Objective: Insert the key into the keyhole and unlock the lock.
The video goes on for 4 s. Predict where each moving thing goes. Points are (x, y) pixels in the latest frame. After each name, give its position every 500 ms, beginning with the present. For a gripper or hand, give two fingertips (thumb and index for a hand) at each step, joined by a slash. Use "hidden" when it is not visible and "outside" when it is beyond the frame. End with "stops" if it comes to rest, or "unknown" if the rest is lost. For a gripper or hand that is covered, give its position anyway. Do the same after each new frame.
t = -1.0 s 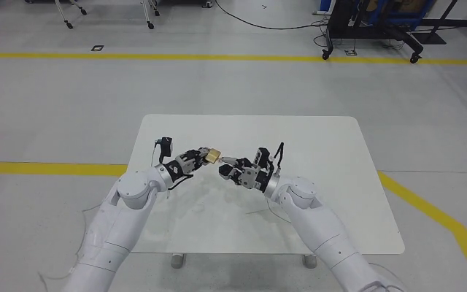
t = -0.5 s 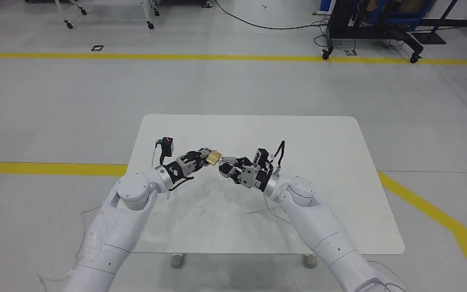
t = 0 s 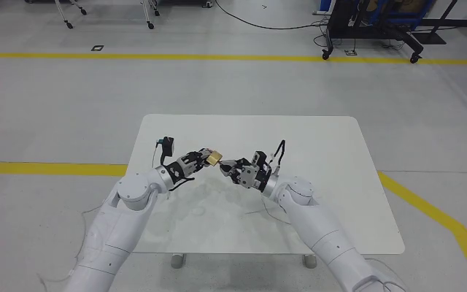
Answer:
brass padlock: (212, 157) (213, 157) (212, 157) (213, 159) (216, 161) (226, 167) (236, 173) (241, 183) (241, 185)
small metal key: (221, 163) (223, 161) (221, 161) (222, 163) (224, 166) (234, 173) (243, 180) (247, 191) (246, 193)
robot's left gripper: (212, 152)/(212, 151) (210, 149)/(210, 148) (210, 150)/(210, 150) (212, 153)/(212, 153) (213, 154)/(213, 154) (212, 153)/(212, 153) (227, 161)/(227, 161) (241, 178)/(241, 178) (215, 170)/(236, 159)
robot's right gripper: (220, 161)/(220, 161) (223, 158)/(222, 158) (220, 158)/(220, 159) (222, 164)/(222, 164) (224, 162)/(224, 162) (229, 153)/(232, 159) (254, 137)/(249, 152) stops

